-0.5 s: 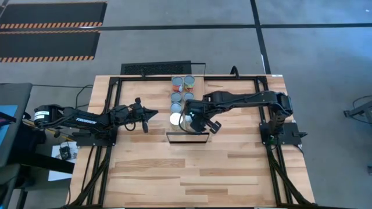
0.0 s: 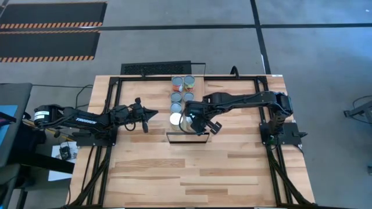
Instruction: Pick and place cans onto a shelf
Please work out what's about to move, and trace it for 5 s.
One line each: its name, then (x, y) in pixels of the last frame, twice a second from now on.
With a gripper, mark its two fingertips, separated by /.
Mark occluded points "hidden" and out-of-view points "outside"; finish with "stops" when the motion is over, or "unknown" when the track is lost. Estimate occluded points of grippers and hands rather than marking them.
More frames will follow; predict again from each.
robot's left gripper: (158, 111)/(158, 111) (158, 111)/(158, 111) (158, 111)/(158, 111) (158, 111)/(158, 111) (158, 111)/(158, 111) (158, 111)/(158, 111) (159, 109)/(159, 109) (158, 108)/(158, 108) (158, 108)/(158, 108) (155, 108)/(155, 108) (150, 107)/(150, 107)
robot's right gripper: (198, 123)/(198, 123) (199, 122)/(199, 122) (197, 123)/(196, 121) (197, 124)/(195, 121) (196, 122)/(193, 119) (207, 115)/(207, 114) (208, 106)/(208, 106) (210, 99)/(210, 99) (222, 105)/(222, 105) (230, 106)/(230, 106) (237, 104)/(237, 104)

